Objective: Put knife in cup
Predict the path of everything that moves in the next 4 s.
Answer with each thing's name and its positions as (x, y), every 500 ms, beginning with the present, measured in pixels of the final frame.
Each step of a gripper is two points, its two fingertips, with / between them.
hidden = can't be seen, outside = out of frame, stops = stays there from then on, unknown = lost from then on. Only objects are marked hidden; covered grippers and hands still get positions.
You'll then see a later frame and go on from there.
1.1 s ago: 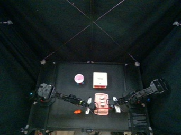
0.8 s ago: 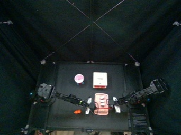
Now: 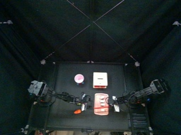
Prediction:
red plastic knife: (103, 107) (101, 107) (96, 103) (92, 91) (87, 83) (86, 79) (83, 78) (81, 78) (81, 78)
robot's left gripper: (94, 101)/(93, 108) (87, 95)/(88, 101) (79, 93)/(79, 99) (75, 94)/(75, 99) stops
robot's right gripper: (108, 108)/(108, 107) (107, 107)/(106, 107) (102, 103)/(102, 102) (98, 92)/(98, 92) (91, 85)/(91, 84) (90, 80)/(90, 79) (88, 78)/(89, 78) (87, 79)/(87, 78) (87, 79)/(87, 78)

